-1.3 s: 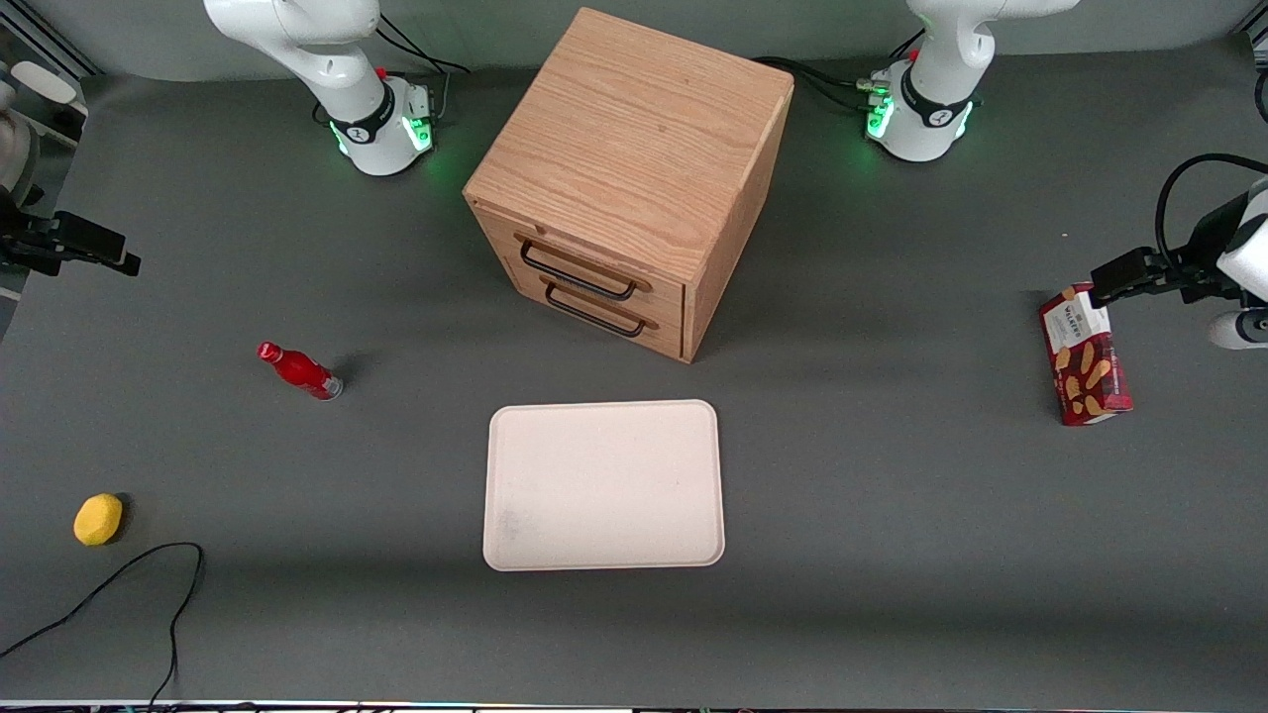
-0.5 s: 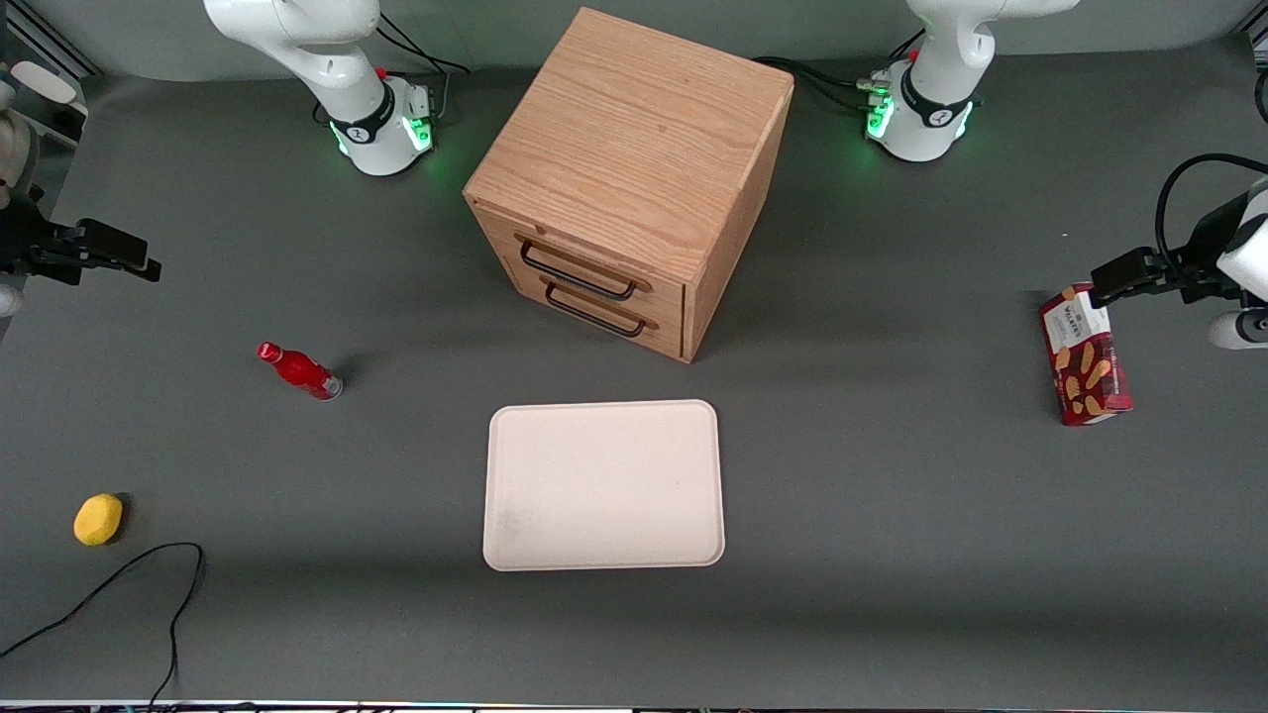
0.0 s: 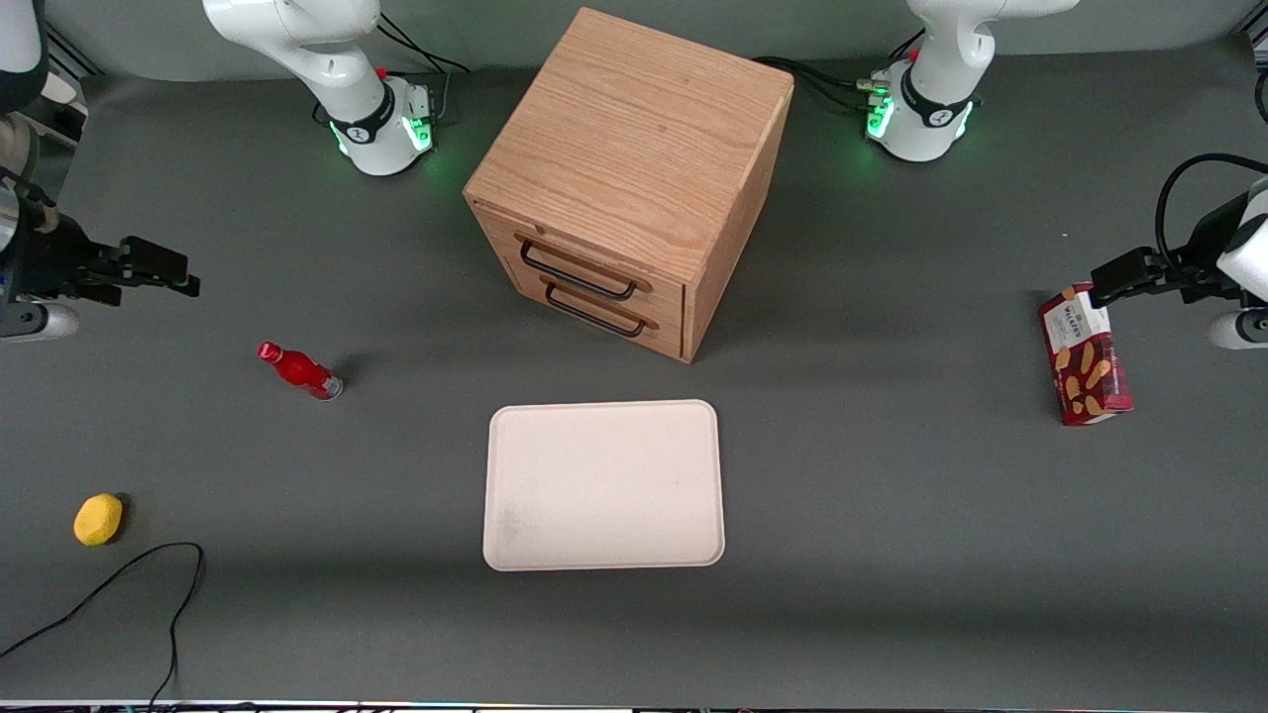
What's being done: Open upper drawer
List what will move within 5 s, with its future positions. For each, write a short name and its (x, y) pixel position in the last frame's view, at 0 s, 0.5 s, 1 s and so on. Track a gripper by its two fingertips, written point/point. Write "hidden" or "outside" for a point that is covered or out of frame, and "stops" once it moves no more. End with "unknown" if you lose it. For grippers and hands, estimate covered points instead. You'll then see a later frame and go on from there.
gripper: (124, 299)/(197, 289) (206, 314)/(279, 293) (314, 351)/(377, 316) (423, 341)/(466, 289) (477, 334)/(509, 276) (513, 340)/(541, 282) (541, 340)/(569, 282) (553, 339)/(580, 281) stops

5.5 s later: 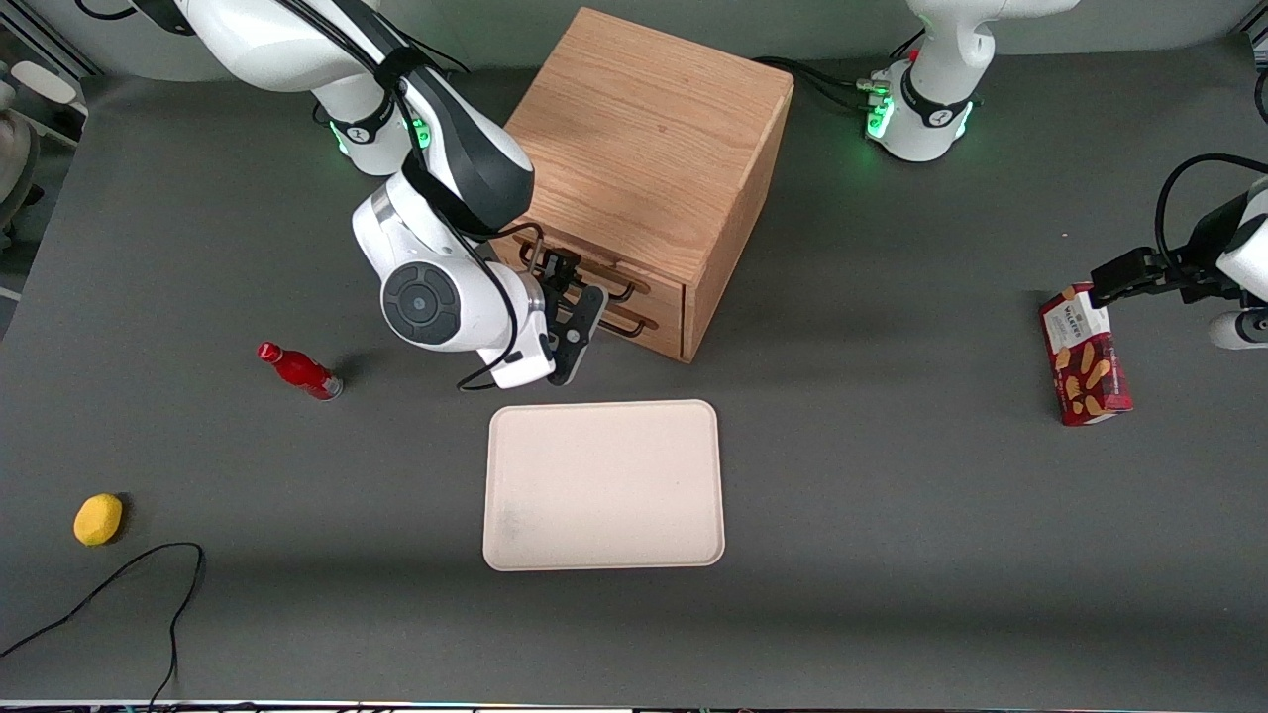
upper wooden drawer with black handle: (616, 194) (614, 198) (612, 204) (606, 212) (604, 218) (601, 224) (598, 231) (592, 242) (590, 246) (587, 252) (584, 258)
gripper: (550, 334)/(575, 278) (558, 341)/(583, 284) (559, 347)/(584, 290) (550, 360)/(577, 304) (547, 365)/(575, 311) (539, 371)/(567, 317) (533, 379)/(561, 325) (521, 390)/(550, 335) (519, 394)/(548, 339) (520, 402)/(548, 347) (508, 411)/(538, 356)

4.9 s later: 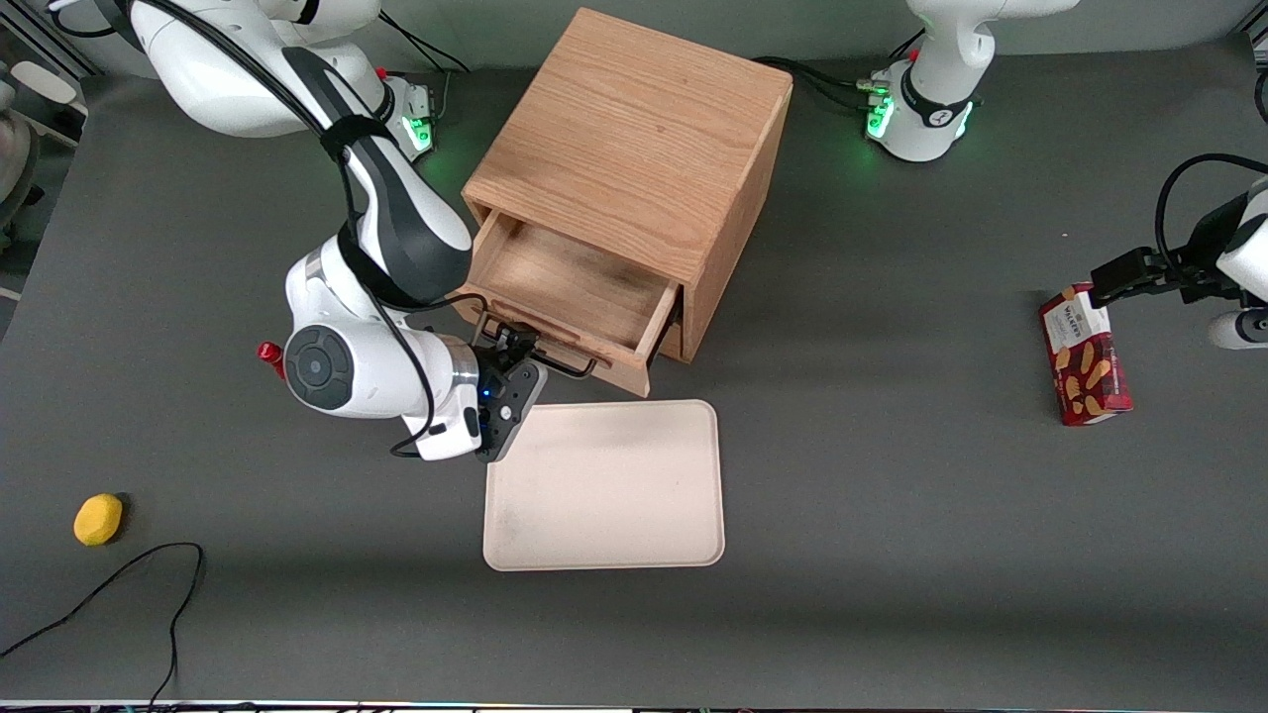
upper wooden drawer with black handle: (584, 257) (582, 263) (580, 268) (577, 275) (572, 284) (568, 293) (564, 302) (558, 314) (550, 330) (545, 339) (544, 342)
gripper: (511, 408)/(540, 353) (504, 416)/(534, 361) (503, 421)/(534, 366) (503, 430)/(535, 374) (496, 445)/(529, 390) (486, 455)/(519, 399) (487, 467)/(521, 412) (480, 483)/(514, 427) (461, 501)/(499, 447) (450, 508)/(489, 454) (450, 514)/(489, 459)

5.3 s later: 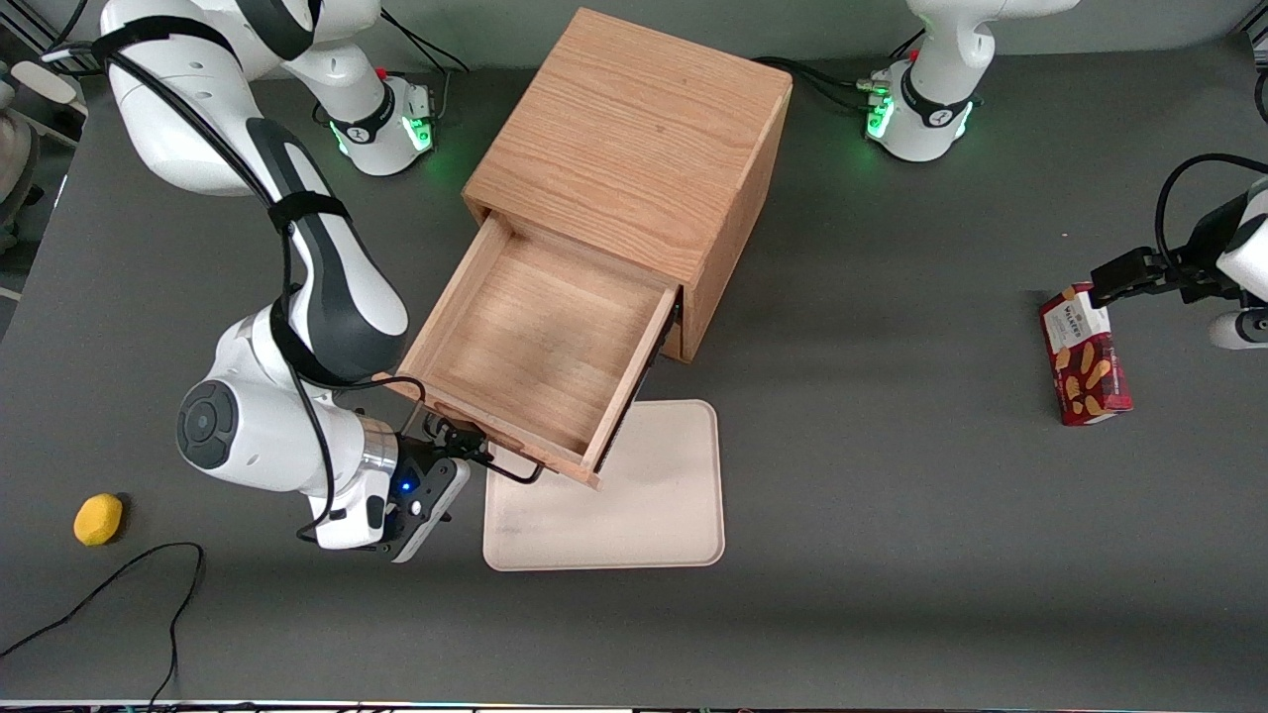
gripper: (449, 514)/(488, 460) (445, 516)/(484, 462) (444, 515)/(483, 461) (431, 506)/(470, 452) (418, 497)/(457, 441) (355, 470)/(397, 413) (241, 406)/(294, 351) (176, 322)/(244, 295) (141, 310)/(213, 299) (138, 317)/(210, 308) (131, 317)/(203, 308)

